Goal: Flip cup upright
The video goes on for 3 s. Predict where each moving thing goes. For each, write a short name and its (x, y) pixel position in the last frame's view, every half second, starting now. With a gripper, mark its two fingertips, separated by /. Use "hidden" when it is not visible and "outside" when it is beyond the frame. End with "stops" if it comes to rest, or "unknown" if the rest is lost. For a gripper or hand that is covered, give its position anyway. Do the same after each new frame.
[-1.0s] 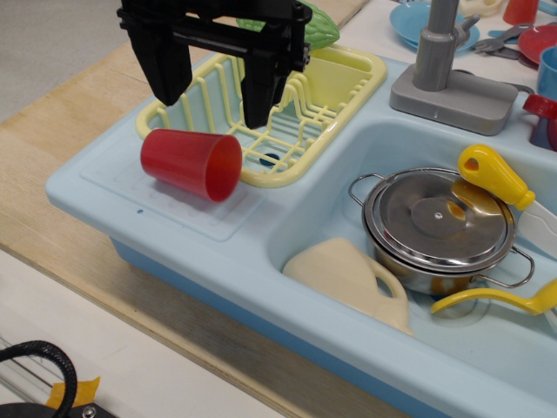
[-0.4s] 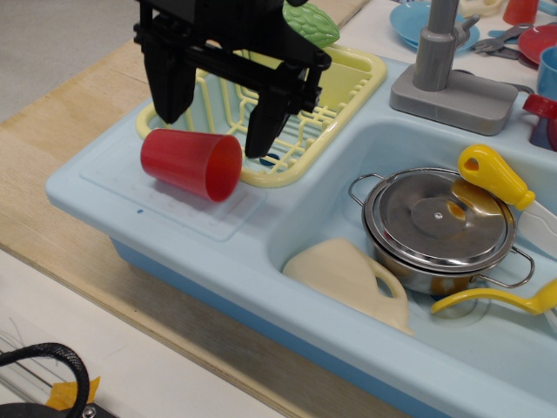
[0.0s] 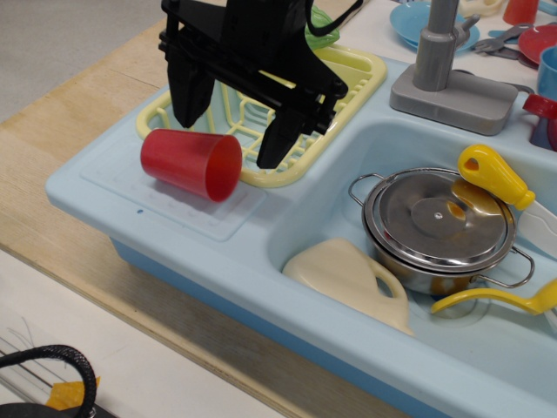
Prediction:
red plastic cup: (193, 164) (193, 164) (193, 164) (193, 162) (193, 160) (196, 149) (186, 142)
black robot gripper: (187, 126)/(265, 167) (186, 119)/(260, 164) (173, 126)/(245, 172) (154, 136)/(227, 179) (148, 137)/(219, 177) (147, 142)/(203, 163) (144, 132)/(168, 133)

